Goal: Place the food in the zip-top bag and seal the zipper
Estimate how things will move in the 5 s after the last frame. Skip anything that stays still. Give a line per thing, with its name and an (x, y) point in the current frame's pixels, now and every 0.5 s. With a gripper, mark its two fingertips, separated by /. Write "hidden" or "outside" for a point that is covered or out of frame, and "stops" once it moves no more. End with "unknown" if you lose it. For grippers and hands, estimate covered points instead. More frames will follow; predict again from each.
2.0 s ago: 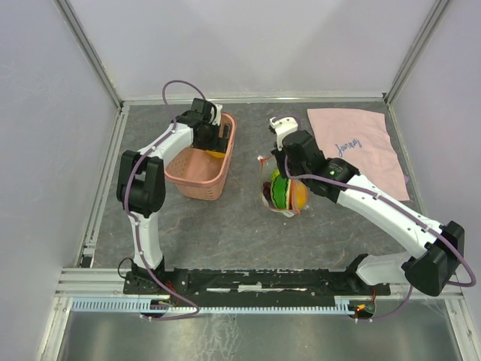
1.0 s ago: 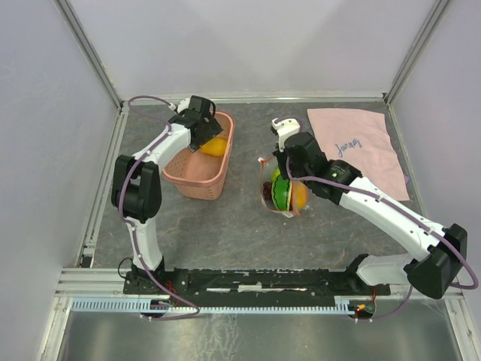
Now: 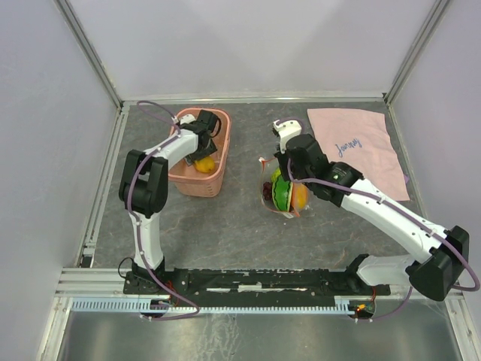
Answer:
yellow mango: (204, 163) (201, 166) (201, 168) (201, 162) (211, 139) (235, 158) (258, 180) (275, 198) (278, 201) (273, 193) (267, 180)
clear zip-top bag with orange zipper: (284, 189) (284, 190) (284, 190) (284, 190) (285, 190) (279, 190) (280, 192) (280, 193) (279, 194) (278, 192) (273, 190)
green toy watermelon slice: (283, 193) (283, 195) (283, 195) (283, 195) (283, 196) (278, 195) (279, 197) (280, 199) (280, 199) (276, 198) (272, 193)
orange toy fruit: (299, 196) (299, 197) (300, 197) (300, 197) (300, 197) (293, 201) (294, 201) (294, 201) (293, 202) (292, 202) (285, 202)
robot's left gripper: (191, 163)/(206, 154) (189, 169)/(207, 161) (192, 172)/(207, 165) (193, 162)/(209, 155) (204, 150)/(221, 147) (231, 161)/(246, 169) (259, 174)/(269, 193) (276, 187)/(280, 209) (279, 191)/(281, 213) (268, 183)/(273, 204) (260, 174)/(273, 190)

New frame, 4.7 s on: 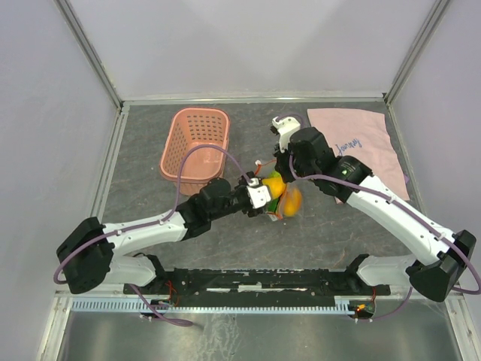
yellow mango: (271, 189) (265, 176) (262, 174) (261, 181) (260, 188) (260, 193) (259, 196) (262, 195) (263, 194) (258, 192) (255, 193)
green toy watermelon slice: (275, 197) (270, 191) (268, 191) (267, 193) (268, 196) (271, 197) (273, 198) (277, 198) (279, 196) (277, 190) (276, 187)
orange toy fruit: (291, 202) (282, 202) (279, 203) (280, 206) (283, 207) (286, 207) (289, 206) (288, 207) (288, 206) (289, 196) (290, 189)
light green grapes: (275, 178) hidden hidden hidden hidden hidden (272, 180) (273, 180) (274, 180) (267, 178) (262, 179)
robot's left gripper: (265, 180)/(272, 199) (256, 173)/(271, 186) (248, 170)/(266, 178) (242, 173)/(265, 182) (231, 167)/(254, 175) (245, 174)/(260, 180) (257, 181)/(257, 181) (254, 179)/(254, 179) (255, 178)/(255, 178) (250, 175)/(250, 175) (239, 176)/(243, 176)
robot's right gripper: (276, 167)/(276, 167) (272, 167)/(272, 167) (270, 168)/(270, 168) (271, 169)/(271, 169) (271, 169)/(271, 169) (272, 168)/(272, 168) (272, 168)/(272, 168) (278, 176)/(285, 172) (291, 200)/(299, 196) (298, 200)/(298, 200) (300, 185)/(300, 185)

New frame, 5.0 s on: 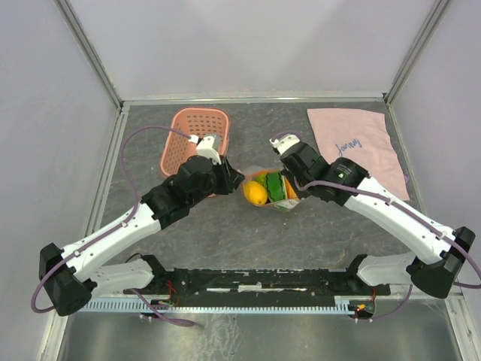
yellow mango: (255, 193) (263, 203) (271, 212) (270, 212) (269, 212) (265, 213) (259, 215) (254, 214) stops
clear zip-top bag with orange zipper: (271, 188) (275, 195) (280, 202) (280, 202) (280, 202) (277, 202) (274, 204) (258, 206) (242, 208) stops
green toy watermelon slice: (276, 187) (280, 192) (283, 196) (283, 197) (283, 197) (279, 199) (274, 202) (264, 201) (254, 200) stops
orange toy fruit: (290, 189) (295, 191) (299, 194) (299, 194) (298, 195) (294, 199) (287, 206) hidden hidden hidden hidden
light green grapes: (262, 179) (266, 186) (271, 193) (271, 192) (271, 192) (265, 195) (256, 199) (240, 209) (224, 219) (225, 220) (227, 223)
robot's left gripper: (239, 176)/(243, 176) (227, 182)/(241, 186) (228, 196)/(241, 209) (241, 197)/(250, 214) (250, 192)/(256, 210) (252, 200)/(253, 202) (249, 199)/(250, 200) (244, 196)/(245, 197) (245, 198)/(246, 199) (242, 201)/(242, 202) (245, 208)/(246, 209)
robot's right gripper: (300, 185)/(300, 185) (298, 188)/(298, 188) (298, 190)/(298, 190) (297, 190)/(297, 190) (296, 191)/(296, 191) (298, 189)/(298, 189) (290, 189)/(300, 180) (278, 201)/(292, 180) (260, 213)/(267, 194) (259, 202)/(259, 202) (257, 208)/(259, 202)

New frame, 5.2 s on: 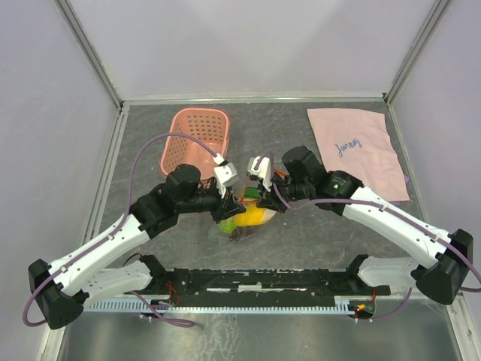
clear zip-top bag with orange zipper: (247, 211) (251, 207) (253, 206) (253, 206) (252, 208) (252, 211) (253, 212) (253, 213) (251, 214) (250, 212) (256, 207)
green toy watermelon slice: (254, 201) (255, 199) (256, 198) (256, 198) (256, 200) (259, 203) (260, 205) (260, 206) (261, 207) (264, 206) (272, 206)
dark purple grapes: (242, 232) (241, 230) (241, 228) (240, 228) (241, 230) (243, 233) (243, 233) (243, 233) (239, 233) (237, 228) (245, 222)
light green grapes: (228, 224) (230, 224) (231, 223) (230, 222) (230, 223) (230, 225) (230, 226) (230, 226) (226, 225) (226, 219) (234, 211)
robot's left gripper: (245, 208)/(246, 209) (237, 199)/(243, 209) (235, 194)/(243, 205) (238, 190)/(246, 202) (246, 201)/(246, 201) (248, 206)/(248, 206) (249, 207)/(249, 207) (249, 207)/(249, 207) (247, 203)/(247, 203) (242, 196)/(242, 196) (235, 187)/(235, 187)
robot's right gripper: (256, 205)/(256, 205) (258, 203)/(258, 203) (257, 203)/(257, 203) (257, 204)/(257, 204) (258, 204)/(258, 203) (256, 203)/(257, 193) (241, 204)/(241, 195) (240, 203)/(239, 201) (247, 197)/(247, 197) (257, 194)/(257, 194) (269, 191)/(269, 191)

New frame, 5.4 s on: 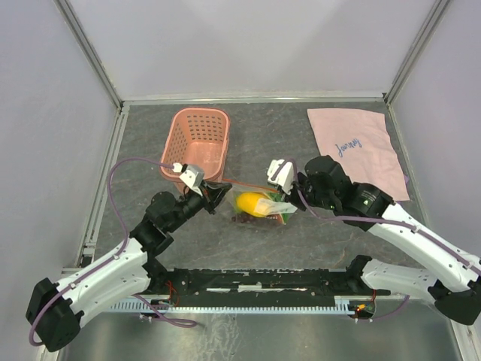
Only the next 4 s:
yellow mango: (253, 204) (252, 199) (253, 192) (258, 179) (256, 171) (256, 178) (254, 183) (251, 187) (250, 190)
clear zip-top bag with orange zipper: (260, 203) (261, 203) (265, 199) (270, 185) (268, 180) (268, 185) (267, 189) (266, 191) (264, 193)
green toy watermelon slice: (278, 206) (279, 205) (282, 199) (285, 186) (285, 181) (283, 184) (280, 186) (277, 188) (276, 190)
dark purple grapes: (251, 217) (257, 216) (262, 209) (266, 196) (262, 190) (263, 195) (261, 200) stops
light green grapes: (240, 205) hidden (245, 199) (247, 185) hidden hidden (259, 177) (257, 178) (256, 180)
robot's left gripper: (230, 183)/(230, 183) (225, 182)/(225, 182) (226, 178)/(226, 178) (232, 163)/(232, 163) (234, 156)/(234, 156) (220, 158)/(228, 161) (184, 165)/(204, 167) (146, 173)/(171, 174) (143, 176)/(169, 176)
robot's right gripper: (281, 192)/(281, 192) (300, 193)/(300, 193) (312, 188)/(312, 188) (315, 175)/(315, 175) (311, 171)/(311, 171) (303, 183)/(308, 180) (305, 187)/(330, 173) (350, 181)/(382, 181) (363, 182)/(396, 185)

